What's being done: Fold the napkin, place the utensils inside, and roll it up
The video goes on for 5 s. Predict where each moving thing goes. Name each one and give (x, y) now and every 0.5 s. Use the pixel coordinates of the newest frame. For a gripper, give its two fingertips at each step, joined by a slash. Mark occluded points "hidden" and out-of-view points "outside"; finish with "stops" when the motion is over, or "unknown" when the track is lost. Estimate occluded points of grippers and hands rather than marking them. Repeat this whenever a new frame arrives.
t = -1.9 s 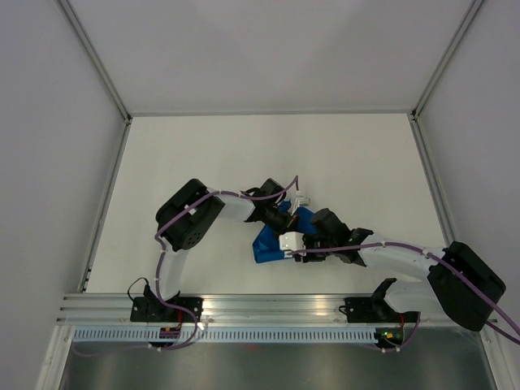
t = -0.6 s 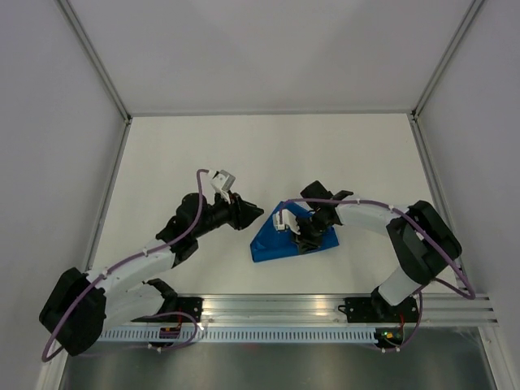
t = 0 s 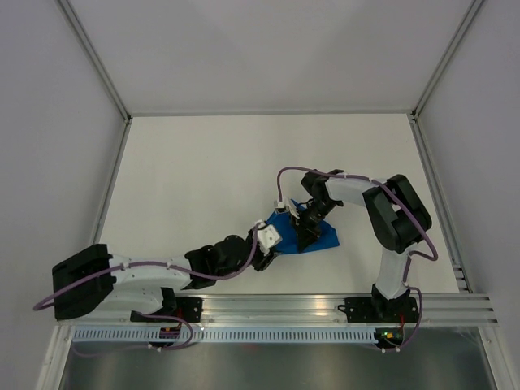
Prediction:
robot's left gripper: (274, 239)/(281, 250) (292, 245)/(297, 258) (300, 251)/(300, 251) (302, 250)/(302, 250) (301, 248)/(301, 248) (301, 250)/(301, 250) (300, 253)/(300, 253) (295, 250)/(297, 252) (275, 216)/(278, 219) (266, 224)/(271, 228) (289, 238)/(295, 252)
robot's right gripper: (298, 250)/(298, 247) (299, 252)/(299, 249) (301, 252)/(301, 250) (306, 243)/(306, 232) (321, 229)/(325, 211) (312, 259)/(311, 239) (303, 258)/(302, 243) (300, 253)/(299, 248) (299, 252)/(299, 247) stops

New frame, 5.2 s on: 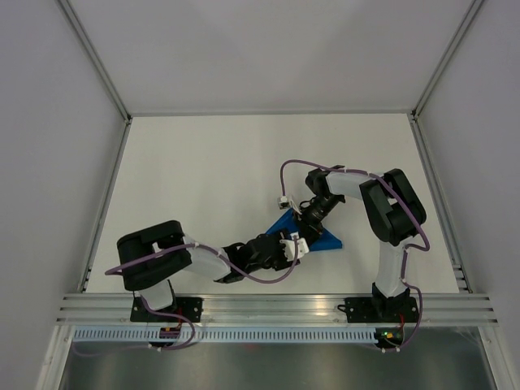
blue napkin: (294, 234) (297, 234) (301, 233) (304, 233) (305, 234) (302, 236) (298, 238) (297, 236) (297, 233) stops
robot's left gripper: (289, 237)/(295, 253) (299, 247)/(299, 247) (304, 249)/(304, 249) (307, 250)/(307, 250) (304, 247)/(304, 247) (302, 245)/(302, 245) (299, 248)/(299, 248) (296, 245)/(299, 248) (274, 214)/(282, 219) (261, 219)/(270, 227) (285, 239)/(292, 254)
robot's right gripper: (301, 249)/(301, 247) (303, 250)/(303, 247) (306, 252)/(306, 245) (310, 229)/(312, 217) (325, 223)/(329, 208) (316, 252)/(317, 235) (304, 253)/(304, 238) (302, 247)/(302, 242) (303, 243)/(303, 239) (301, 238)/(300, 234) (300, 237)/(300, 234)

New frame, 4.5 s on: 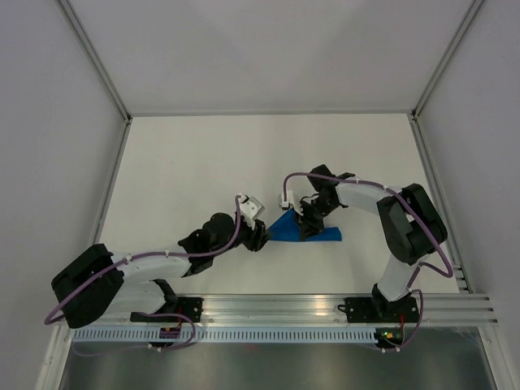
robot's left gripper: (265, 222)/(274, 231) (286, 238)/(292, 254) (293, 227)/(298, 242) (297, 234)/(297, 235) (300, 233)/(300, 233) (299, 232)/(299, 232) (302, 229)/(302, 229) (298, 232)/(298, 232) (296, 239)/(296, 239) (292, 236)/(295, 238) (269, 219)/(274, 222)
robot's right gripper: (300, 238)/(300, 234) (300, 237)/(300, 234) (300, 237)/(300, 234) (301, 236)/(301, 233) (306, 237)/(306, 227) (315, 219)/(319, 209) (338, 216)/(344, 203) (317, 242)/(319, 223) (304, 247)/(303, 230) (299, 238)/(299, 233) (301, 236)/(300, 231)

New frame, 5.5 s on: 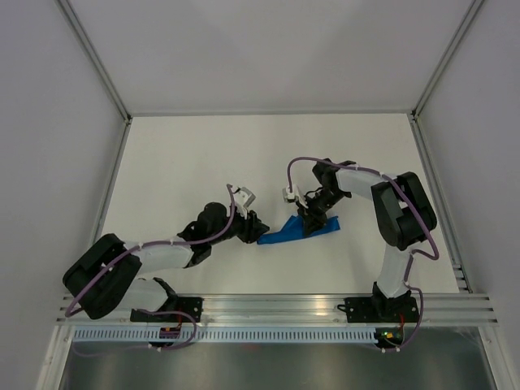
blue napkin: (298, 230) (302, 234) (303, 236) (304, 233) (304, 230) (304, 228) (304, 229) (302, 234) (300, 237) (297, 231) (291, 218)
robot's left gripper: (262, 220)/(269, 226) (290, 230)/(297, 243) (296, 231)/(301, 244) (303, 240)/(303, 240) (304, 237)/(304, 237) (303, 231)/(303, 231) (303, 232)/(303, 232) (301, 237)/(301, 237) (298, 238)/(299, 239) (276, 204)/(280, 206) (255, 195)/(261, 195)
robot's right gripper: (304, 235)/(303, 231) (306, 239)/(305, 237) (306, 241)/(306, 238) (307, 242)/(306, 237) (317, 217)/(319, 206) (343, 217)/(348, 202) (325, 241)/(328, 219) (311, 247)/(311, 225) (306, 239)/(306, 232) (304, 236)/(304, 231) (297, 223)/(298, 219)

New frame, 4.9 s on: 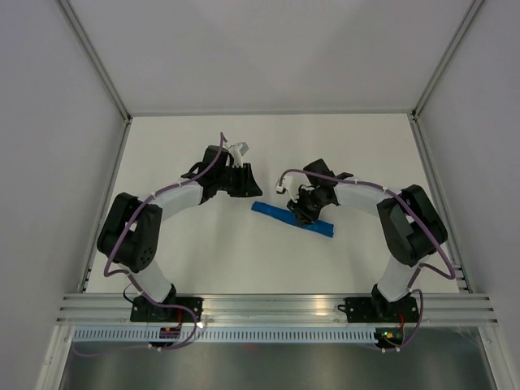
blue napkin: (292, 219) (284, 211) (279, 206) (276, 204) (277, 204) (276, 202) (274, 197) (273, 191) (272, 188) stops
robot's left gripper: (255, 193)/(262, 193) (266, 204)/(275, 203) (264, 200)/(275, 196) (262, 199)/(273, 195) (269, 195)/(273, 193) (271, 191)/(274, 191) (270, 185)/(273, 185) (269, 181)/(274, 182) (267, 179)/(273, 180) stops
robot's right gripper: (298, 224)/(299, 220) (286, 214)/(288, 211) (279, 210)/(282, 208) (276, 208)/(279, 207) (276, 207)/(279, 206) (278, 204)/(290, 199) (291, 194)/(304, 190) (309, 184)/(321, 182) (316, 180)/(328, 181) (319, 181)/(330, 181) (321, 182)/(332, 183)

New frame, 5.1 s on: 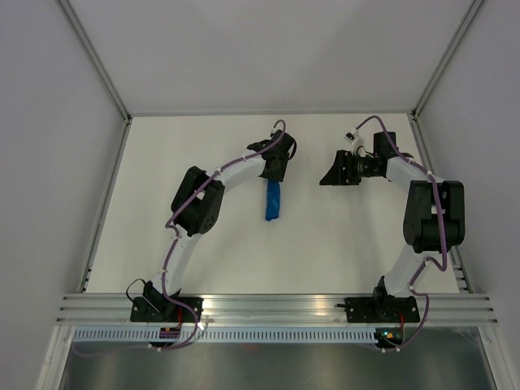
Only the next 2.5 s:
robot's left gripper: (266, 177)/(277, 180) (268, 178)/(281, 181) (269, 179)/(282, 181) (270, 178)/(283, 180) (269, 163)/(283, 165) (244, 164)/(259, 166)
robot's right gripper: (321, 182)/(332, 183) (321, 185)/(331, 185) (321, 189)/(331, 189) (321, 190)/(331, 190) (321, 189)/(331, 189) (334, 170)/(349, 165)

